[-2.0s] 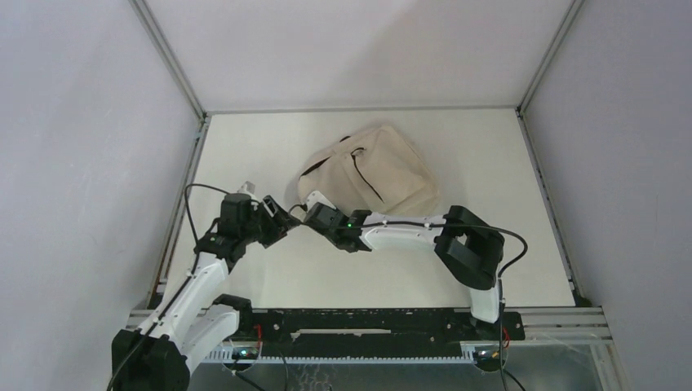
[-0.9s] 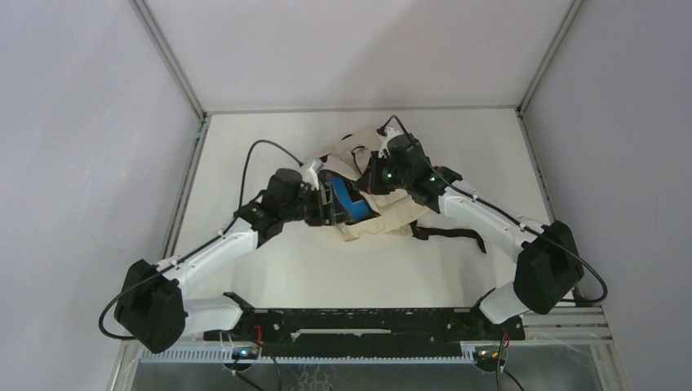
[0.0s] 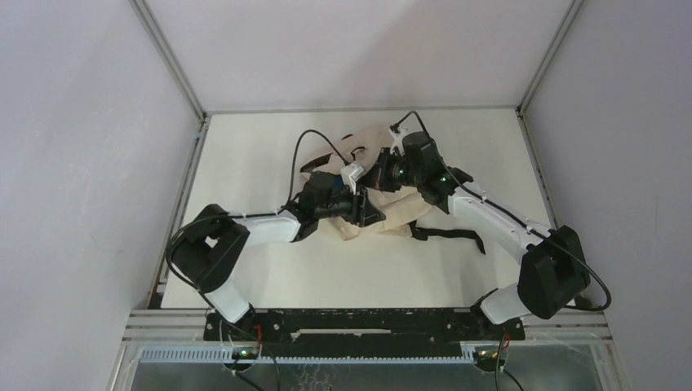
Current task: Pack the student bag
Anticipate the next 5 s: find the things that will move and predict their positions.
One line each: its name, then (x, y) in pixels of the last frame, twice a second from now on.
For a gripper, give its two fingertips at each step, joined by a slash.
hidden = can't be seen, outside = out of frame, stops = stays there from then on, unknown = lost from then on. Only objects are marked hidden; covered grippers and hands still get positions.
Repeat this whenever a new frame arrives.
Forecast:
beige backpack: (368, 183) (368, 183) (368, 185) (367, 185) (367, 185) (367, 186) (367, 186) (365, 187) (364, 187) (362, 188) (357, 191)
robot's left gripper: (378, 211)/(386, 217) (380, 219)/(383, 221) (378, 226)/(383, 228) (378, 225)/(379, 225) (375, 220)/(375, 220) (365, 223)/(372, 224) (374, 227)/(377, 227) (371, 228)/(371, 228) (371, 230)/(372, 230) (369, 232)/(369, 232) (361, 237)/(361, 237)
robot's right gripper: (358, 183)/(358, 183) (358, 187)/(358, 187) (392, 186)/(405, 192) (398, 218)/(406, 225) (390, 219)/(397, 226) (389, 219)/(397, 227) (388, 217)/(396, 226) (387, 218)/(395, 227) (387, 219)/(395, 227) (387, 220)/(395, 228) (380, 224)/(388, 232)

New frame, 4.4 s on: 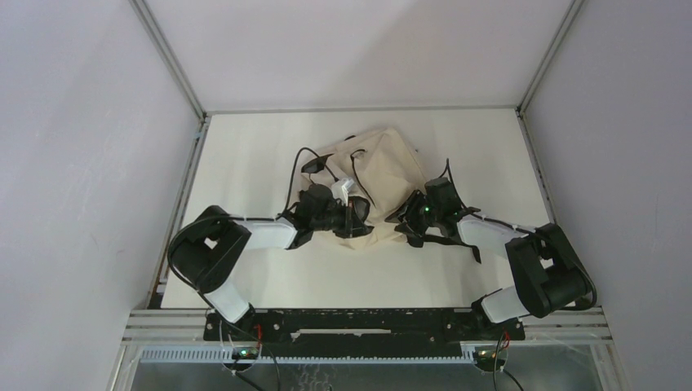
beige backpack: (363, 187) (357, 191) (355, 191) (354, 192) (353, 193) (350, 193) (342, 190) (339, 188) (346, 183) (353, 179) (353, 178)
robot's left gripper: (370, 232)/(370, 232) (362, 237)/(362, 237) (359, 239)/(360, 240) (358, 240)/(358, 240) (352, 237)/(352, 237) (351, 235)/(351, 235) (343, 232)/(343, 232) (335, 233)/(335, 233) (320, 225)/(320, 225) (326, 227)/(336, 230) (337, 221)/(350, 225)
robot's right gripper: (387, 219)/(395, 228) (382, 224)/(389, 232) (381, 223)/(390, 231) (382, 223)/(390, 231) (375, 222)/(387, 232) (355, 228)/(363, 239) (350, 224)/(350, 224) (347, 224)/(347, 224) (364, 217)/(364, 217) (369, 216)/(369, 216) (369, 216)/(369, 216)

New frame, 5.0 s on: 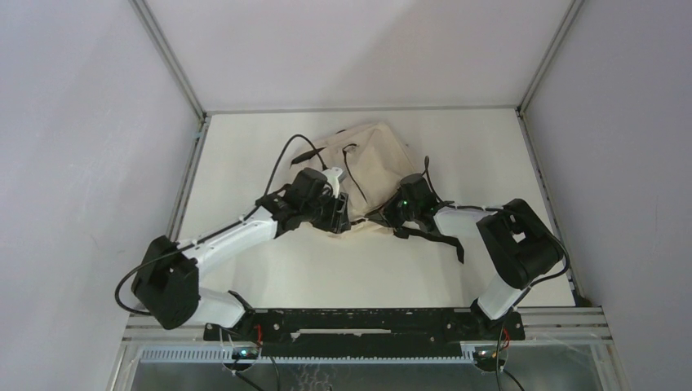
beige backpack: (353, 178) (353, 178) (353, 178) (353, 178) (353, 178) (353, 178) (366, 179) (379, 179) stops
robot's left gripper: (337, 222)/(350, 226) (343, 228)/(353, 231) (336, 218)/(348, 221) (338, 222)/(349, 224) (345, 223)/(352, 224) (345, 223)/(345, 223) (335, 222)/(335, 222) (326, 224)/(326, 224) (326, 225)/(340, 224) (338, 223)/(345, 222) (344, 207)/(344, 207)
robot's right gripper: (369, 216)/(369, 216) (369, 216)/(369, 216) (369, 216)/(369, 216) (369, 216)/(369, 216) (369, 216)/(369, 216) (370, 216)/(370, 216) (383, 211)/(383, 211) (407, 203)/(416, 211) (401, 214)/(410, 220) (390, 228)/(402, 234) (386, 230)/(393, 234)

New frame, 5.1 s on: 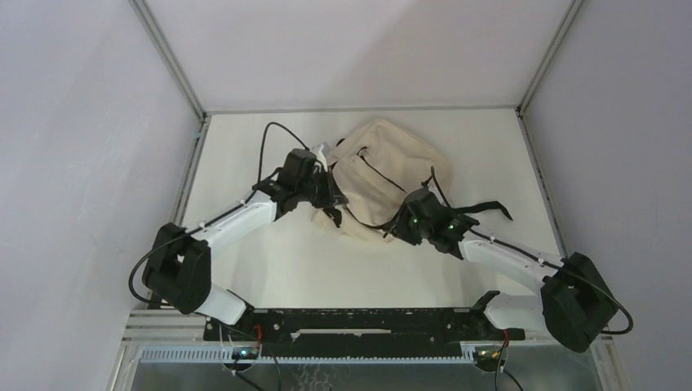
robot's left gripper: (346, 200)/(346, 200) (358, 174)/(358, 174) (362, 167)/(363, 166) (363, 169)/(363, 169) (362, 172)/(362, 172) (361, 173)/(361, 173) (361, 174)/(361, 174) (361, 175)/(361, 174) (344, 183)/(346, 182) (327, 213)/(336, 212) (338, 205)/(346, 204)
robot's right gripper: (385, 229)/(393, 233) (364, 226)/(378, 224) (367, 214)/(383, 211) (380, 215)/(380, 215) (369, 214)/(369, 214) (376, 223)/(385, 219) (380, 221)/(380, 221) (375, 216)/(375, 216) (378, 222)/(389, 217) (393, 211)/(399, 211) (360, 248)/(365, 247)

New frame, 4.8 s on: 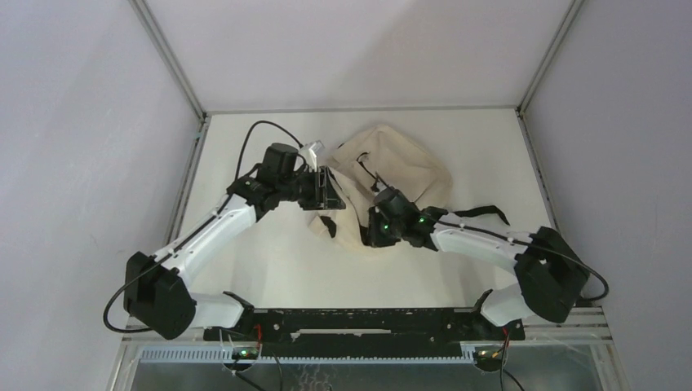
robot's left gripper: (337, 206)/(345, 205) (347, 205)/(353, 204) (367, 235)/(376, 235) (382, 242)/(383, 242) (384, 242)/(384, 242) (369, 266)/(371, 267) (367, 242)/(373, 245) (366, 256)/(375, 261) (371, 256)/(374, 258) (383, 241)/(386, 242) (358, 246)/(375, 250)
robot's right gripper: (366, 242)/(367, 242) (370, 225)/(382, 223) (407, 222)/(419, 226) (405, 224)/(418, 230) (403, 216)/(412, 224) (409, 217)/(409, 217) (404, 224)/(404, 224) stops

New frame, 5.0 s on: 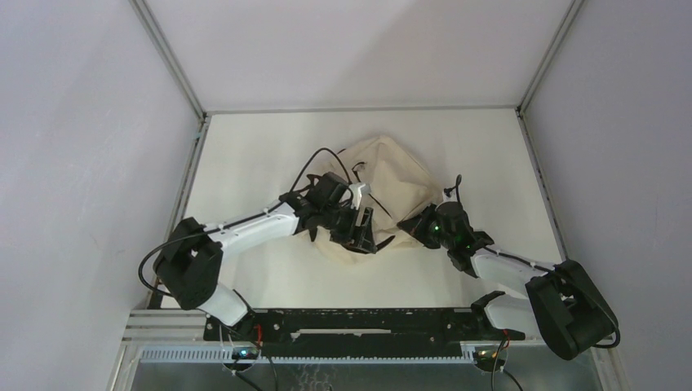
robot's left gripper: (357, 246)/(375, 250) (362, 250)/(379, 252) (378, 252)/(390, 250) (387, 241)/(395, 239) (373, 236)/(386, 238) (365, 226)/(380, 228) (364, 228)/(378, 229) (363, 231)/(378, 231) stops
robot's right gripper: (399, 225)/(399, 225) (399, 225)/(399, 225) (399, 225)/(399, 225) (398, 226)/(398, 226) (398, 225)/(399, 226) (391, 227)/(396, 230) (387, 233)/(395, 237) (383, 235)/(389, 238) (380, 238)/(386, 240) (381, 237)/(382, 238) (381, 233)/(381, 233)

